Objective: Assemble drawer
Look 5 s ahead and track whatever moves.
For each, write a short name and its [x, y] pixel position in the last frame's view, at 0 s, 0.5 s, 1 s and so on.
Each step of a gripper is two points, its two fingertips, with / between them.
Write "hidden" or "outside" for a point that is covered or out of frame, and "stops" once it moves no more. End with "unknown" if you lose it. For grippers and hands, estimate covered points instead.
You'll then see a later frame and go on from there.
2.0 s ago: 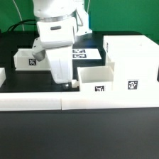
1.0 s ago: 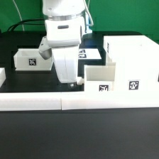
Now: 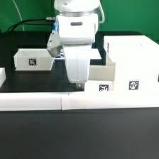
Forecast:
gripper: [80, 86]/[80, 70] [79, 85]/[79, 70] [80, 85]/[81, 69] [80, 85]/[80, 70] [79, 86]/[76, 70] [80, 85]/[81, 69] [79, 87]/[80, 70] [74, 87]/[73, 71] [74, 86]/[74, 71] [80, 84]/[81, 66] [79, 84]/[81, 67]

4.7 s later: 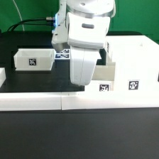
white drawer with knob: [101, 80] [100, 80] [98, 79] [98, 79] [100, 80] [102, 80] [105, 80] [112, 80] [117, 80] [119, 80] [121, 80]
gripper: [80, 84]/[81, 66] [79, 84]/[80, 66] [74, 79]/[76, 63] [64, 80]/[66, 63] [78, 81]/[81, 65] [81, 81]/[84, 64] [92, 82]/[94, 65] [97, 82]/[98, 65] [87, 82]/[87, 65] [87, 82]/[86, 65] [94, 81]/[94, 64]

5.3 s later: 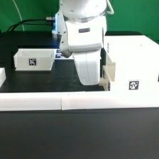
gripper: [94, 82]/[94, 65] [79, 78]/[84, 64] [74, 75]/[80, 61] [52, 59]/[69, 50] [50, 59]/[71, 52] [44, 54]/[67, 51] [44, 48]/[67, 45] [44, 49]/[66, 47] [44, 56]/[65, 54] [44, 58]/[64, 57] [53, 58]/[55, 57]

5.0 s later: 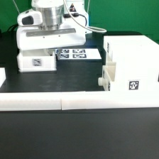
white drawer with knob: [37, 60] [41, 57] [44, 53] [52, 53] [60, 53] [68, 57] [74, 59] [76, 60] [78, 61] [79, 62] [81, 63]
gripper: [53, 58]/[55, 57] [53, 57]/[54, 57] [60, 50]/[61, 50] [74, 46]/[75, 46] [72, 48]/[74, 48] [73, 53]/[74, 52] [71, 53]/[71, 53] [70, 55]/[70, 55] [69, 57]/[69, 56] [70, 59]/[70, 58] [73, 59]/[73, 58]

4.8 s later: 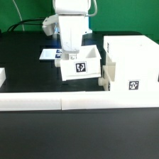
white drawer with knob: [80, 63] [82, 63] [85, 63] [88, 65] [89, 65] [91, 65] [92, 66] [92, 66] [93, 66] [95, 67] [97, 67]
gripper: [72, 59]/[72, 58] [74, 59]/[74, 58] [77, 59]/[77, 58] [78, 61]/[78, 60] [80, 60]/[80, 60] [79, 60]/[79, 60] [80, 61]/[80, 61] [80, 62]/[80, 62] [81, 63]/[81, 62] [81, 62]/[81, 62] [87, 62]/[87, 62]

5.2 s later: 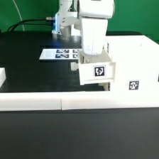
white drawer with knob: [98, 67] [98, 67] [98, 67] [98, 66] [98, 66] [98, 66] [98, 66] [99, 66] [113, 66] [124, 66] [125, 66]
gripper: [87, 62]/[87, 62] [86, 63]/[86, 62] [87, 62]/[86, 62] [89, 63]/[88, 59] [87, 56]/[85, 47] [65, 49]/[63, 41] [57, 64]/[55, 54] [66, 70]/[64, 58] [81, 70]/[80, 58] [95, 71]/[94, 59] [85, 72]/[87, 60]

